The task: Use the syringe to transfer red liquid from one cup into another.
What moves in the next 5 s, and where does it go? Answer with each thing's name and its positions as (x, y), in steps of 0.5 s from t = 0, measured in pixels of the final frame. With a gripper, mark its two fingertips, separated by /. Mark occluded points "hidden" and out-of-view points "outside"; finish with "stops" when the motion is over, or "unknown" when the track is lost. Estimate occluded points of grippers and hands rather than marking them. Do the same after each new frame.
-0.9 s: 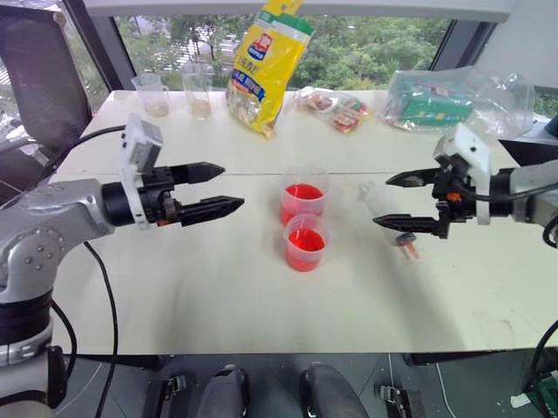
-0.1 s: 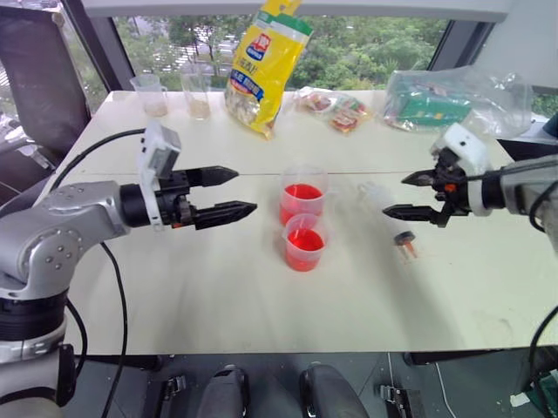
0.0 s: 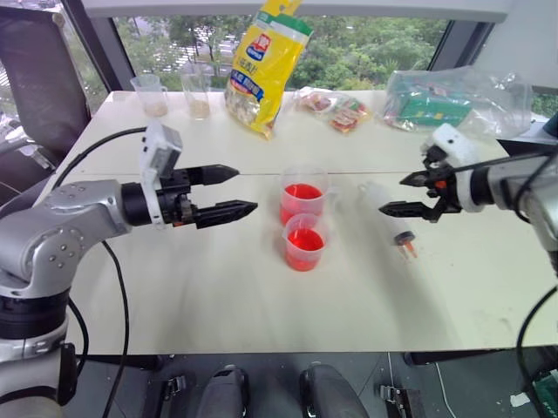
clear plastic syringe: (388, 217) (388, 217) (390, 201) (352, 140) (311, 138) (299, 163) (296, 165) (297, 162) (299, 159) (297, 154) (291, 137)
left gripper: (240, 172)/(258, 205) (242, 175)/(263, 208) (243, 168)/(264, 203) (248, 147)/(267, 178) (267, 121)/(287, 150) (290, 118)/(307, 141) (301, 127)/(309, 137) (302, 122)/(309, 129) (303, 117)/(309, 121) (301, 106)/(308, 116) (270, 107)/(286, 128)
right gripper: (399, 183)/(378, 209) (390, 195)/(369, 215) (385, 189)/(369, 201) (351, 127)/(332, 137) (315, 125)/(294, 134) (303, 153)/(283, 162) (300, 156)/(279, 165) (302, 155)/(281, 165) (303, 153)/(283, 164) (302, 149)/(280, 160) (296, 129)/(275, 142)

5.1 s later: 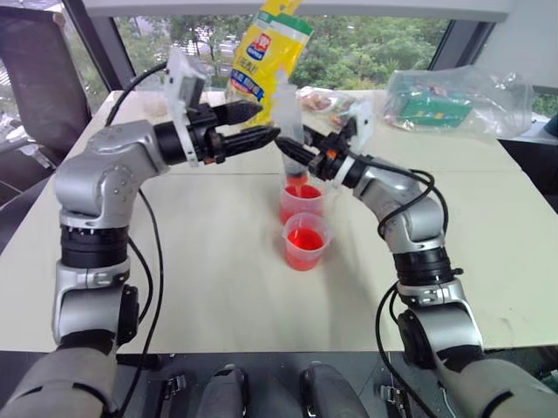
clear plastic syringe: (290, 133) (301, 144) (299, 172) (298, 178) (298, 181) (297, 182) (304, 182) (344, 182) (384, 182) (386, 203) (387, 216)
left gripper: (263, 107)/(282, 131) (238, 103)/(257, 123) (275, 100)/(293, 121) (297, 114)/(303, 121) (297, 121)/(302, 126) (295, 124)/(300, 131) (287, 122)/(298, 137) (266, 137)/(281, 159) (246, 152)/(265, 181) (245, 159)/(264, 189) (242, 167)/(261, 199)
right gripper: (295, 125)/(274, 138) (305, 139)/(281, 154) (303, 165)/(280, 178) (303, 169)/(280, 183) (302, 170)/(279, 185) (300, 168)/(277, 183) (306, 169)/(284, 183) (343, 171)/(325, 181) (380, 173)/(365, 179) (385, 187)/(365, 197) (396, 187)/(367, 203)

